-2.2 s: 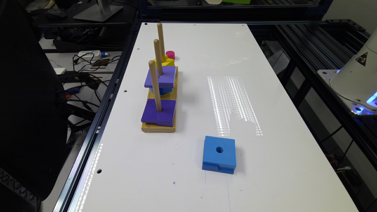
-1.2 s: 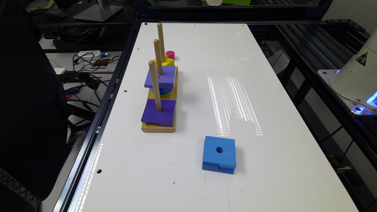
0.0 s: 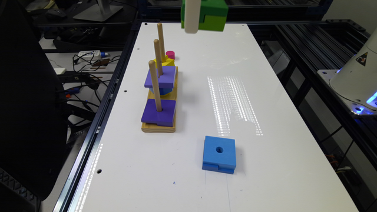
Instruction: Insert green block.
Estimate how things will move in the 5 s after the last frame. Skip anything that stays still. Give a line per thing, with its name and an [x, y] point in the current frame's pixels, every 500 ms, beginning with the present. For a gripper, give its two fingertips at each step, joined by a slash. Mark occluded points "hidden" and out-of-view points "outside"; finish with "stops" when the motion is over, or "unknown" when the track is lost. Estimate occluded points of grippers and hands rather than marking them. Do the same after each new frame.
green block: [204, 14] [190, 29] [180, 43] [173, 50] [173, 51] [172, 52] [173, 52] [172, 51] [171, 48] [170, 44] [170, 44]
robot gripper: [191, 32]/[191, 14] [178, 48]/[180, 28] [168, 61]/[171, 40] [163, 68]/[167, 47] [163, 69]/[166, 48] [162, 70]/[166, 49] [163, 71]/[166, 49] [162, 69]/[166, 48] [161, 66]/[165, 45] [160, 61]/[164, 41] [160, 61]/[164, 41]

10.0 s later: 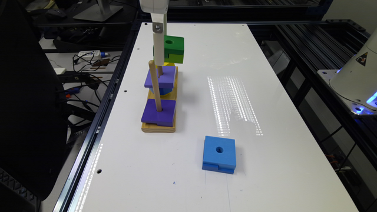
green block: [168, 49] [167, 49] [167, 49] [163, 49] [158, 49] [157, 49] [157, 49] [158, 51] stops
robot gripper: [159, 65]/[163, 45] [158, 65]/[162, 45] [157, 65]/[162, 45] [154, 65]/[159, 45] [148, 65]/[154, 45] [147, 65]/[154, 45] [147, 65]/[154, 45] [148, 66]/[154, 47] stops

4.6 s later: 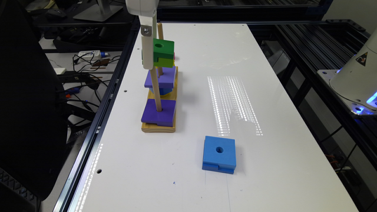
green block: [158, 52] [158, 53] [158, 53] [158, 53] [158, 53] [158, 53] [157, 53] [157, 54] [152, 53] [151, 53] [152, 58]
robot gripper: [148, 68]/[154, 48] [148, 69]/[154, 49] [148, 69]/[154, 49] [148, 69]/[154, 49] [148, 69]/[154, 49] [148, 70]/[154, 50] [147, 71]/[153, 51] [146, 72]/[153, 51] [139, 73]/[146, 52] [137, 74]/[144, 53] [139, 78]/[146, 57]

